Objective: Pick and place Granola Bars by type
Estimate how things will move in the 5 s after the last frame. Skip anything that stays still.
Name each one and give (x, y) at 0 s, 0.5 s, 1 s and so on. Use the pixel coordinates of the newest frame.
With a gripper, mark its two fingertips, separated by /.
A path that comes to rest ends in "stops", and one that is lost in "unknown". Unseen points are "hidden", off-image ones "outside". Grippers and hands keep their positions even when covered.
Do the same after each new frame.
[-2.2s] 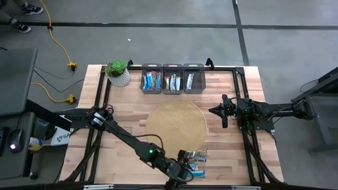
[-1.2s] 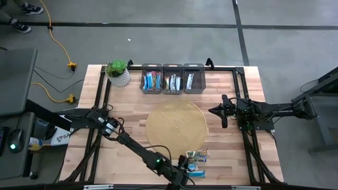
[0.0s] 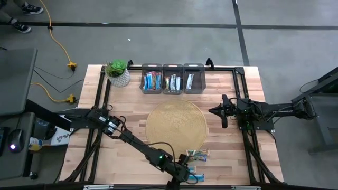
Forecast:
bright blue granola bar: (193, 177) (196, 175) (197, 173) (198, 172) (198, 172) (200, 169) (199, 164) (199, 163) (199, 163) (201, 164) (202, 165)
light blue granola bar: (185, 168) (186, 165) (186, 163) (186, 163) (187, 162) (188, 160) hidden hidden hidden hidden hidden
robot's left gripper: (189, 173)/(185, 181) (190, 167)/(188, 175) (190, 167)/(188, 174) (189, 168)/(188, 172) (192, 170)/(191, 172) (193, 167)/(193, 170) (192, 160)/(191, 163) (192, 161)/(191, 166) (192, 162)/(190, 167) (191, 165)/(191, 165) (193, 166)/(193, 166)

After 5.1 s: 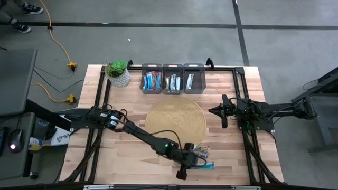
bright blue granola bar: (203, 166) (210, 162) (217, 159) (224, 139) (230, 108) (224, 88) (210, 74) (196, 61) (193, 64) (197, 73) (197, 74)
robot's left gripper: (195, 166)/(195, 166) (208, 162)/(208, 162) (211, 159)/(211, 159) (218, 156)/(218, 156) (229, 122)/(229, 122) (212, 80)/(212, 80) (186, 57)/(186, 57) (185, 56)/(185, 56) (192, 69)/(192, 69) (194, 78)/(194, 78) (196, 77)/(196, 77)

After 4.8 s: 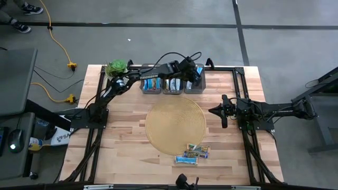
bright blue granola bar: (198, 74) (197, 73) (197, 72) (197, 73) (196, 77) (196, 78) (196, 80) stops
robot's left gripper: (195, 77)/(195, 77) (196, 75)/(196, 75) (196, 74)/(196, 74) (195, 75)/(195, 75) (194, 78)/(194, 78) (194, 78)/(194, 78) (196, 80)/(196, 80) (195, 80)/(199, 80) (206, 79)/(209, 80) (191, 72)/(193, 75) (188, 113)/(187, 119)

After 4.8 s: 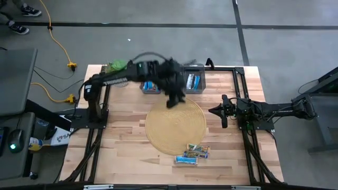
dark blue nut granola bar: (196, 155) (196, 155) (196, 155) (196, 155) (196, 155) (196, 155) (196, 155) (197, 154) (205, 150) (213, 139) (220, 107)
robot's left gripper: (185, 97)/(185, 102) (202, 130)/(200, 137) (205, 143)/(204, 150) (200, 149)/(199, 155) (200, 151)/(198, 157) (200, 153)/(199, 159) (198, 154)/(196, 159) (197, 154)/(197, 156) (204, 151)/(204, 153) (213, 140)/(212, 142) (220, 116)/(220, 117)

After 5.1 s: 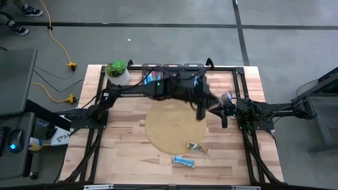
dark blue nut granola bar: (222, 100) (208, 75) (198, 65) (195, 75) (193, 80) stops
robot's left gripper: (222, 102)/(222, 104) (206, 54)/(207, 55) (199, 66)/(200, 66) (194, 74)/(195, 74) (195, 80)/(196, 80) (194, 79)/(197, 80) (198, 81)/(201, 83) (198, 74)/(200, 77) (180, 87)/(181, 91) (174, 100)/(174, 106) (167, 103)/(168, 108)

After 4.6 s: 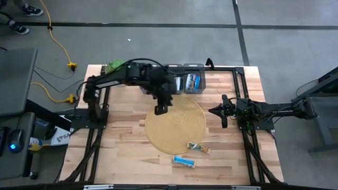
light blue granola bar: (184, 161) (184, 161) (184, 161) (184, 161) (184, 161) (184, 161) (184, 161) (184, 161) (187, 160) (204, 159) (220, 160)
robot's left gripper: (173, 99)/(173, 105) (169, 112)/(169, 117) (176, 145)/(174, 151) (184, 153)/(181, 159) (184, 153)/(180, 163) (185, 156)/(181, 165) (182, 158)/(179, 166) (181, 159)/(179, 166) (181, 161)/(180, 164) (199, 159)/(198, 163) (217, 159)/(213, 162)

